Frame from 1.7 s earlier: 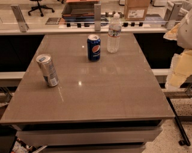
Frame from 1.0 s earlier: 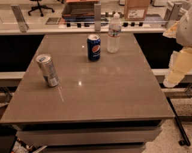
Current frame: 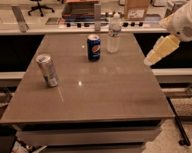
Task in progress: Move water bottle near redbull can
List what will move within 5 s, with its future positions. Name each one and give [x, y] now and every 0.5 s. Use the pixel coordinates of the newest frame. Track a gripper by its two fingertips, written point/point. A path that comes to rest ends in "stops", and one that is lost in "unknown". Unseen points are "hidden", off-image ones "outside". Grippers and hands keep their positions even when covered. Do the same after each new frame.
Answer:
clear plastic water bottle: [114, 34] [114, 34] [114, 34] [114, 34] [114, 34] [114, 34] [114, 34] [114, 34] [113, 34] [111, 34] [110, 34]
robot gripper: [147, 62]/[160, 23] [135, 54]/[152, 20] [124, 49]/[145, 21] [122, 45]/[143, 20] [118, 42]/[139, 20] [113, 43]/[133, 21] [108, 43]/[128, 23] [108, 40]/[126, 22] [109, 37]/[120, 25] [109, 35]/[116, 27] [109, 35]/[115, 27]

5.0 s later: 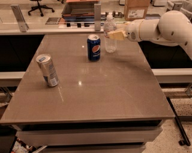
clear plastic water bottle: [110, 34] [113, 32] [115, 30] [122, 24] [124, 25] [119, 31] [106, 42] [94, 52] [85, 59] [78, 64] [72, 66]
robot gripper: [109, 35]/[115, 27] [111, 32]/[117, 25] [114, 29]/[120, 22] [122, 23]/[128, 16] [123, 24]/[130, 16] [119, 30]/[126, 21] [106, 42]/[114, 32] [93, 53]/[102, 42] [83, 61]/[91, 49] [74, 67]/[83, 54] [69, 68]/[77, 56]

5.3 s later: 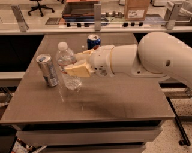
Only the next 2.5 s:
clear plastic water bottle: [68, 67] [65, 69] [64, 69] [63, 69] [65, 69] [67, 70]
robot gripper: [65, 69]/[74, 57] [63, 71]/[71, 59] [62, 72]/[70, 60] [61, 72]/[69, 60] [58, 77]/[71, 57] [55, 82]/[74, 54]

